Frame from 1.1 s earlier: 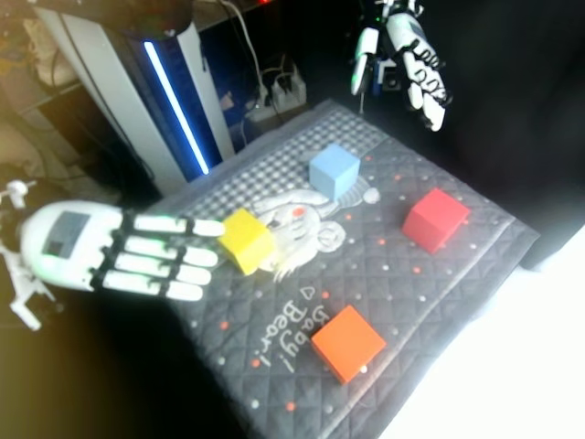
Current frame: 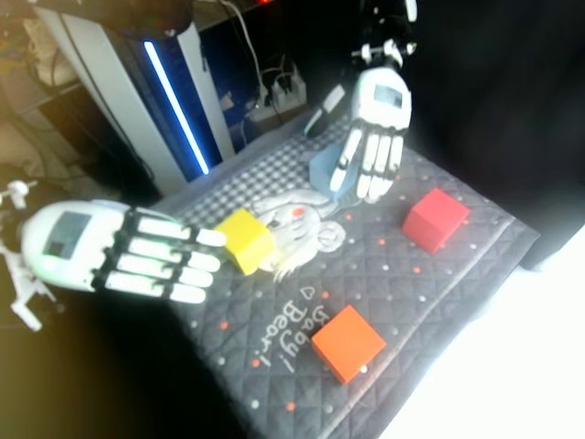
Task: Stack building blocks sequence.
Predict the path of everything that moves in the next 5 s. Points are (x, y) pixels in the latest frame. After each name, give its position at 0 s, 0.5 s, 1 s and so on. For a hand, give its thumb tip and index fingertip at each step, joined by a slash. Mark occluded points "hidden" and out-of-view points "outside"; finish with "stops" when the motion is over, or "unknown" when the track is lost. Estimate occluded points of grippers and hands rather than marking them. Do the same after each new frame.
light blue cube: (334, 171) (336, 167) (367, 149) (452, 151) (457, 178) (456, 187) (458, 191) (451, 198) (446, 202) stops
left robot hand: (179, 229)/(225, 240) (179, 228)/(224, 242) (179, 228)/(223, 246) (184, 230)/(226, 248) (185, 230)/(227, 247) (186, 230)/(227, 248) (187, 232)/(228, 248) (187, 234)/(229, 249) (187, 227)/(229, 246) (186, 222)/(229, 239) (201, 215)/(246, 223)
right robot hand: (306, 134)/(335, 189) (317, 152)/(335, 202) (345, 131)/(373, 179) (414, 147)/(474, 180) (417, 171)/(475, 210) (416, 179)/(472, 220) (419, 183)/(479, 227) (419, 185)/(488, 235) (412, 185)/(489, 237) (387, 161)/(477, 201) (360, 133)/(450, 162)

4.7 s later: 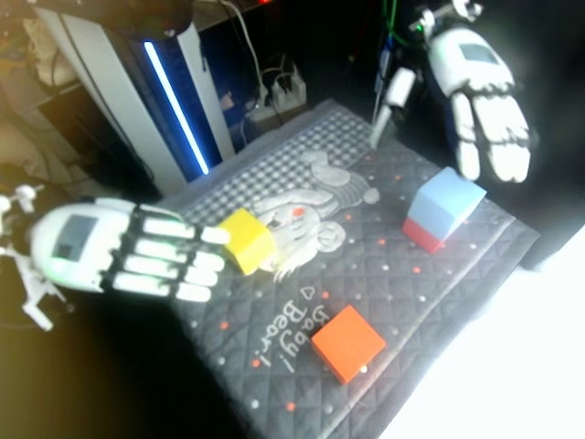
yellow cube: (244, 241) (244, 241) (244, 241) (244, 241) (243, 242) (264, 252) (315, 285) (346, 317) (351, 325) (355, 332) (355, 335)
left robot hand: (186, 222)/(229, 237) (211, 210)/(257, 214) (236, 198)/(284, 191) (229, 221)/(287, 224) (226, 225)/(280, 232) (243, 233)/(297, 240) (292, 261)/(358, 273) (323, 291)/(403, 321) (327, 300)/(401, 333) (330, 307)/(403, 343) (332, 308)/(416, 342)
right robot hand: (373, 146)/(471, 178) (351, 124)/(437, 151) (330, 102)/(403, 123) (333, 103)/(407, 121) (333, 104)/(406, 121) (333, 104)/(404, 122) (331, 102)/(403, 122) (331, 102)/(405, 120) stops

